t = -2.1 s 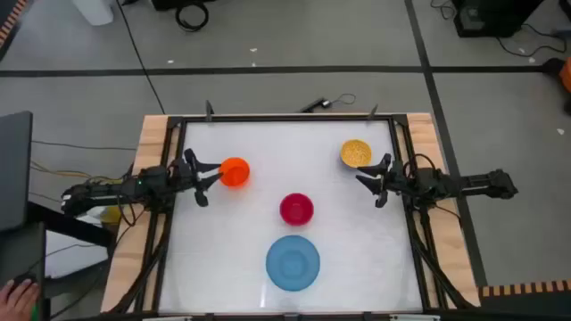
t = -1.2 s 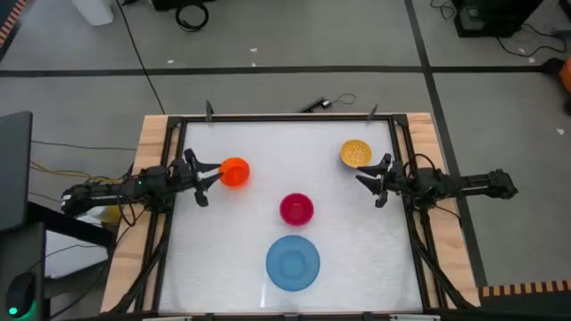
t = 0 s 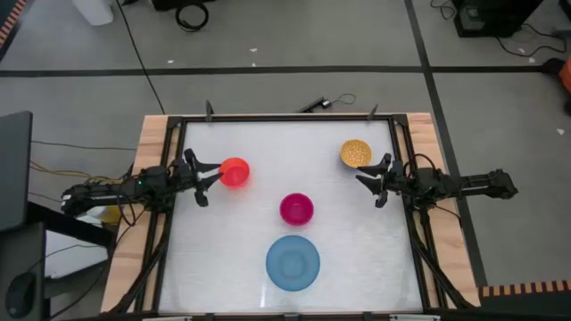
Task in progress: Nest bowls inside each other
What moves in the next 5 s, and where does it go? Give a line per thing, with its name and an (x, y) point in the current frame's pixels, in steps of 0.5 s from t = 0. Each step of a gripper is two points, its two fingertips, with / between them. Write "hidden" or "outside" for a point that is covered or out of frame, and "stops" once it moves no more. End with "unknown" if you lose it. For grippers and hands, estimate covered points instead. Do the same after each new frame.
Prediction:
robot's left gripper: (221, 166)/(223, 174) (216, 158)/(219, 166) (225, 168)/(227, 175) (233, 176)/(234, 183) (233, 179)/(235, 186) (235, 181)/(237, 188) (236, 186)/(239, 192) (235, 183)/(239, 191) (236, 181)/(239, 192) (237, 180)/(240, 189) (227, 174)/(232, 183)
robot's right gripper: (356, 175)/(357, 168) (355, 171)/(357, 164) (344, 164)/(348, 158) (311, 170)/(315, 164) (321, 164)/(328, 157) (290, 174)/(294, 166) (322, 166)/(327, 157) (299, 157)/(304, 149) (290, 163)/(295, 155) (263, 167)/(268, 161) (247, 171)/(255, 166)

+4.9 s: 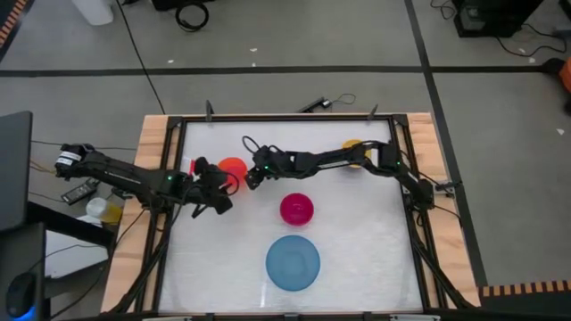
orange bowl: (232, 172) (226, 172) (226, 172) (226, 172) (227, 172) (231, 174) (237, 177) (245, 182) (259, 196) (285, 239) (293, 263)
robot's left gripper: (227, 175)/(232, 183) (227, 173)/(232, 181) (223, 166)/(229, 173) (208, 159)/(215, 164) (208, 158)/(216, 163) (224, 166)/(230, 170) (227, 172)/(232, 176) (230, 175)/(235, 180) (238, 175)/(243, 180) stops
robot's right gripper: (248, 172)/(256, 166) (239, 164)/(247, 159) (243, 168)/(251, 163) (238, 169)/(246, 164) (240, 173)/(247, 167) (245, 178)/(252, 172) (249, 176)/(257, 170) (255, 178)/(263, 171) (265, 177)/(266, 177) (295, 216)/(296, 216) (294, 249)/(295, 247)

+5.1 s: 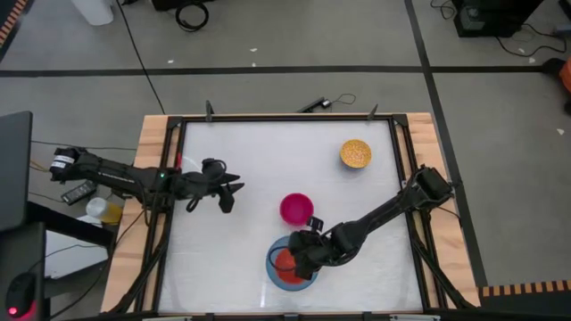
yellow patterned bowl: (355, 154) (355, 154) (355, 154) hidden hidden (316, 190) (295, 248) (292, 259) stops
robot's right gripper: (294, 249)/(295, 245) (314, 203)/(320, 192) (343, 168)/(349, 160) (345, 166)/(350, 159) (344, 167)/(345, 166) (313, 209)/(313, 208) (299, 276)/(298, 275) (301, 279)/(300, 277) (305, 283)/(298, 269) (302, 273)/(299, 267) (303, 273)/(300, 265)

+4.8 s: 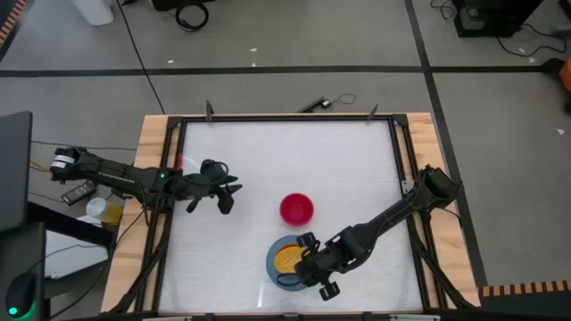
robot's right gripper: (303, 273)/(303, 272) (304, 280)/(299, 267) (301, 275)/(301, 274) (302, 275)/(302, 275) (303, 279)/(300, 272) (303, 282)/(300, 274) (305, 273)/(304, 272) (302, 273)/(301, 272) (303, 278)/(297, 264) (301, 207)/(307, 194) (303, 206)/(308, 197)

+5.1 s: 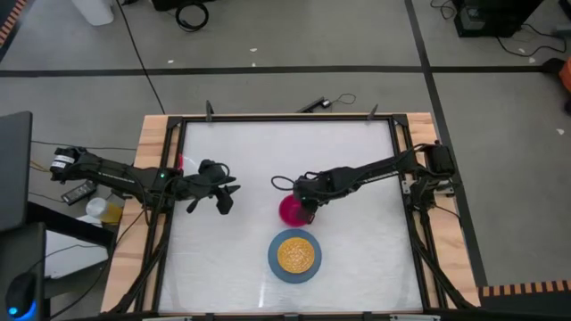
magenta bowl: (295, 210) (294, 207) (298, 255) stops
robot's left gripper: (236, 179)/(240, 186) (236, 179)/(240, 186) (236, 179)/(240, 186) (236, 179)/(240, 186) (236, 178)/(240, 185) (236, 178)/(240, 185) (236, 170)/(239, 179) (220, 165)/(222, 175) (210, 163)/(212, 171) stops
robot's right gripper: (304, 205)/(307, 199) (305, 196)/(305, 196) (306, 240)/(306, 239) (306, 246)/(307, 240) (308, 251)/(308, 250) (308, 245)/(308, 245) (321, 189)/(321, 189) (331, 186)/(331, 186) (350, 181)/(350, 180) (356, 179)/(356, 179) (358, 184)/(358, 184)

